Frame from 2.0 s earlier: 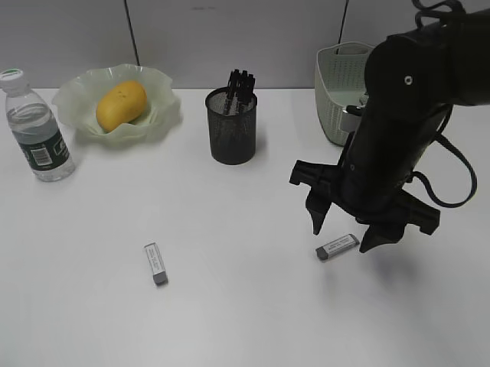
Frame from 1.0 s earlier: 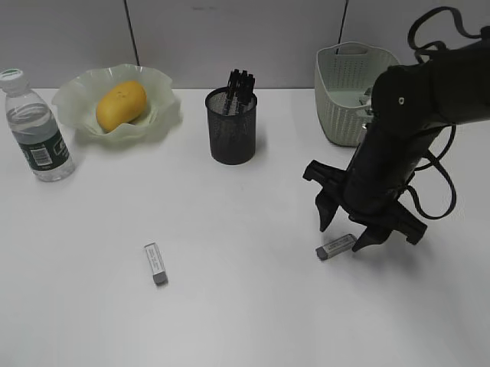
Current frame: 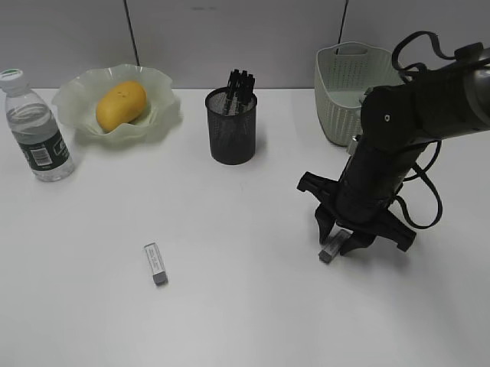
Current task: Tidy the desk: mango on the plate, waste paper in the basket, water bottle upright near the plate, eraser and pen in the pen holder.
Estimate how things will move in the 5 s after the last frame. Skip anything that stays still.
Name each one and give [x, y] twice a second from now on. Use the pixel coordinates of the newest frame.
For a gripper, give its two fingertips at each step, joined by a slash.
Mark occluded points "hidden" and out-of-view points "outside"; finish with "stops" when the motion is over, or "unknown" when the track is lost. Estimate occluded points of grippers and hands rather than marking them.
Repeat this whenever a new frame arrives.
grey and white eraser: [335, 245] [318, 207] [284, 102] [253, 70] [231, 107] hidden hidden hidden hidden hidden hidden
robot's right gripper: [326, 237]/[345, 249] [323, 229]/[335, 235] [276, 80]/[287, 83] [233, 36]/[244, 36] [222, 89]/[234, 87] [226, 81]/[253, 74] [296, 101]/[323, 87] [379, 120]/[410, 102] [472, 232]/outside outside outside

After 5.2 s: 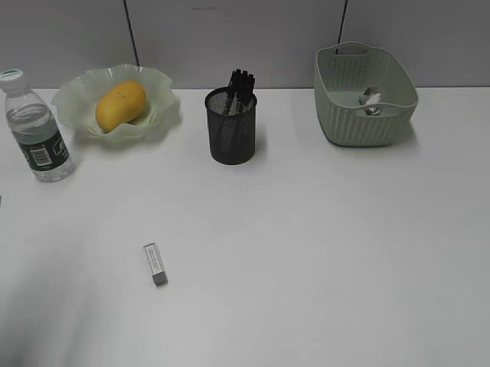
grey and white eraser: [155, 264] [155, 264] [155, 264] [155, 264] [155, 264] [163, 227] [178, 157] [193, 86] [217, 80] [229, 97] hidden
robot's left gripper: outside [89, 213]/[124, 206] [117, 237]/[154, 234] [131, 250]/[166, 245] [137, 252]/[170, 247] [139, 259]/[160, 256] [155, 227]/[167, 226] [186, 79]/[197, 79] [220, 51]/[230, 51] [217, 77]/[242, 79] [182, 56]/[212, 58]

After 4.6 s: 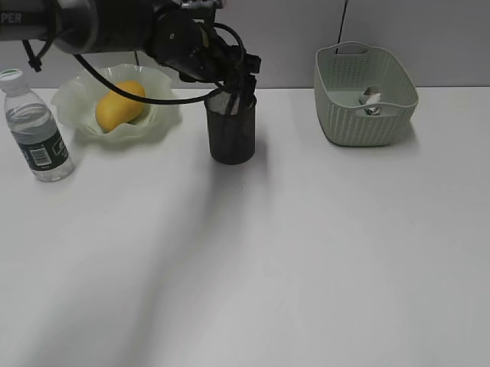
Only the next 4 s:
robot's left gripper: [216, 73]/[242, 75] [161, 71]/[193, 77] [123, 72]/[159, 85] outside/[40, 145] outside stops

